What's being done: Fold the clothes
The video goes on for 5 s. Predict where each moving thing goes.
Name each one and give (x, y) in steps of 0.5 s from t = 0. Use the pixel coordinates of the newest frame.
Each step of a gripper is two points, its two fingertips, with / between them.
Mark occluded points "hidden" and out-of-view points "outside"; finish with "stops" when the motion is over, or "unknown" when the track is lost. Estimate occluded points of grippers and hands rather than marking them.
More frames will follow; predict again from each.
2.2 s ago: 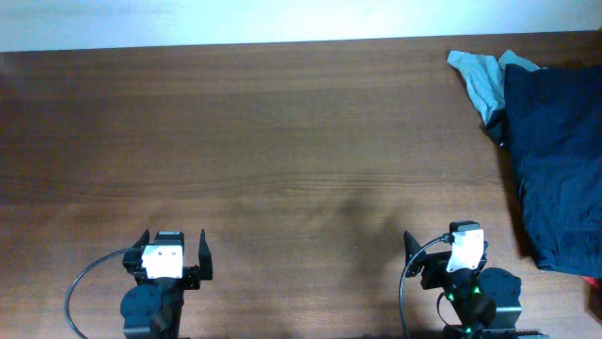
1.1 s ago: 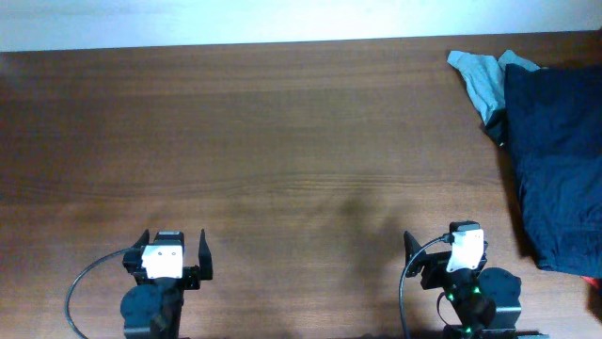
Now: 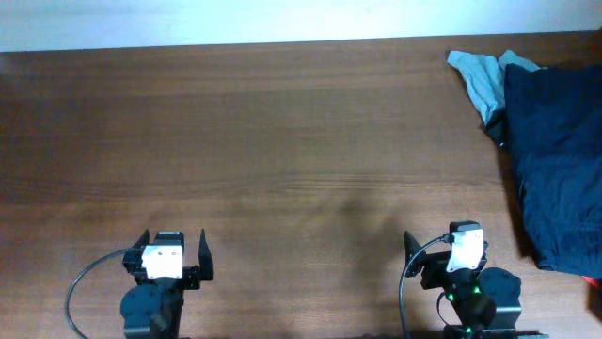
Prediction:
navy blue shorts: (566, 167) (566, 167) (566, 167) (566, 167) (566, 167) (566, 167) (566, 167) (564, 156) (508, 154) (434, 139) (460, 144)
robot's right gripper: (406, 233)/(450, 228) (406, 233)/(450, 227) (398, 229)/(440, 215) (458, 190)/(516, 194) (513, 167)/(565, 201) (580, 225)/(600, 276) (558, 244)/(571, 291) (550, 243)/(550, 243) (523, 116)/(523, 116) (442, 115)/(442, 115) (501, 91)/(502, 92)

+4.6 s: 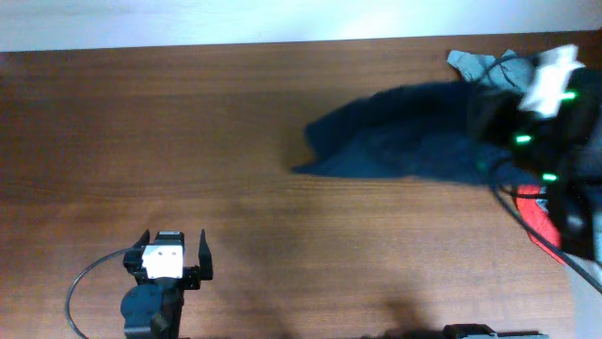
navy blue shorts: (419, 135) (470, 146) (401, 168) (359, 181) (359, 181) (359, 181) (352, 174) (325, 166) (281, 161) (276, 172) (273, 168)
robot's left gripper: (150, 232)/(201, 232) (150, 232)/(201, 232) (150, 232)/(201, 232) (153, 231)/(204, 232) (168, 185)/(218, 192) (213, 168)/(242, 162) (267, 186)/(268, 186) (225, 89)/(225, 89) (218, 155)/(218, 155) (210, 146)/(210, 146) (210, 142)/(211, 142)
robot's right gripper: (486, 94)/(487, 94) (443, 92)/(444, 92) (273, 127)/(301, 131) (408, 111)/(453, 116) (455, 145)/(512, 161) (441, 148)/(497, 164) (443, 150)/(500, 166) (427, 144)/(483, 157) (441, 140)/(494, 155) (401, 127)/(439, 131) (359, 144)/(387, 148)

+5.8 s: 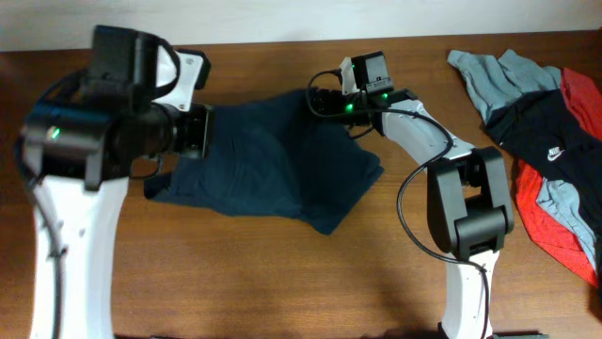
navy blue shorts: (267, 162) (236, 166) (227, 164) (306, 137) (353, 108) (265, 141) (265, 141) (278, 145) (299, 152) (316, 157) (322, 163)
robot's left gripper: (205, 126)/(206, 126) (181, 122)/(182, 122) (178, 75)/(179, 75) (348, 29)/(349, 29) (247, 13)/(252, 14) (167, 74)/(195, 75) (170, 84)/(203, 85) (169, 84)/(203, 86) (169, 84)/(204, 86) (175, 87)/(215, 89) (220, 161)/(245, 161)
robot's right gripper: (310, 106)/(341, 110) (298, 107)/(315, 92) (299, 115)/(314, 109) (467, 90)/(523, 101) (483, 106)/(538, 122) (460, 136)/(510, 152) (370, 170)/(407, 176) (381, 192)/(385, 193) (395, 171)/(396, 171) (393, 97)/(393, 97) (410, 146)/(440, 161)

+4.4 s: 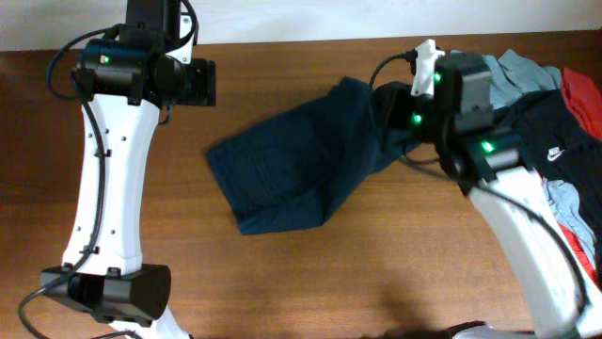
navy blue shorts: (314, 155) (322, 163) (322, 163) (315, 138) (311, 129) (330, 162) (364, 215) (379, 244) (368, 237) (362, 219) (375, 156)
robot's left gripper: (170, 85)/(209, 87) (214, 146)/(240, 146) (233, 185)/(261, 185) (251, 159)/(251, 159) (228, 118)/(248, 120) (208, 155)/(243, 159) (184, 127)/(228, 130) (198, 134)/(239, 137) (203, 129)/(245, 132) (203, 127)/(245, 130) (185, 100)/(234, 110)
robot's right gripper: (384, 91)/(385, 91) (409, 141)/(438, 156) (400, 158)/(430, 169) (397, 161)/(427, 172) (396, 164)/(428, 174) (389, 181)/(390, 181) (391, 186)/(391, 186) (336, 93)/(336, 93) (403, 181)/(436, 190) (380, 244)/(405, 248) (367, 155)/(367, 155)

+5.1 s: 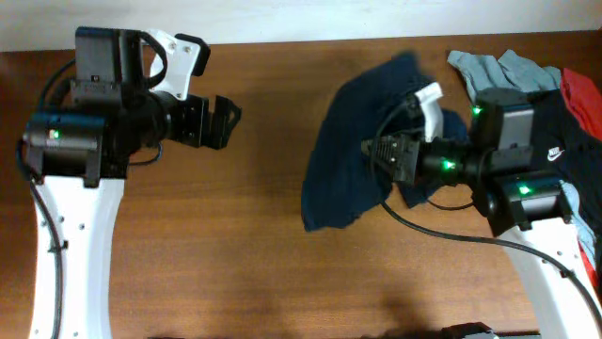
navy blue shorts: (378, 143) (353, 143) (350, 144) (337, 159) (319, 174) (311, 171) (310, 169) (310, 169) (314, 175) (319, 182) (325, 188)
robot's left gripper: (186, 99)/(238, 113) (271, 121)/(311, 158) (300, 122)/(324, 157) (301, 117)/(301, 117) (285, 108)/(285, 108) (280, 106)/(280, 106) (280, 106)/(280, 106) (280, 106)/(280, 106) (279, 105)/(281, 107) (258, 101)/(260, 102) (206, 135)/(209, 137)
robot's right gripper: (363, 144)/(364, 144) (355, 117)/(355, 117) (350, 106)/(350, 106) (364, 149)/(372, 153) (383, 164)/(420, 169) (371, 152)/(403, 151) (357, 152)/(386, 152) (386, 122)/(400, 158) (369, 136)/(373, 146) (412, 116)/(412, 117) (520, 165)/(520, 165)

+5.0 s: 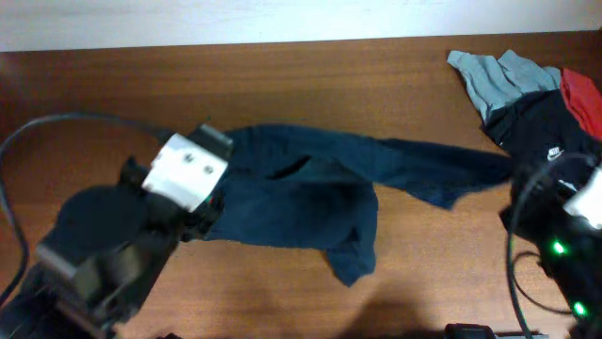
navy blue shorts: (325, 188) (315, 235) (325, 174) (333, 177) (333, 177) (310, 174) (275, 170) (263, 163) (263, 154) (264, 161) (265, 163)
robot's left gripper: (206, 135)/(209, 137) (141, 189)/(144, 190) (225, 82)/(227, 83) (222, 77)/(243, 84) (242, 127)/(261, 136) (260, 148)/(260, 148) (183, 154)/(183, 154) stops
robot's right gripper: (520, 165)/(520, 165) (582, 174)/(583, 174) (508, 98)/(508, 98) (431, 63)/(455, 74) (463, 77)/(495, 87) (484, 126)/(523, 136) (377, 168)/(408, 171) (297, 209)/(309, 207) (284, 158)/(298, 152) (333, 173)/(367, 170) (314, 212)/(323, 213)

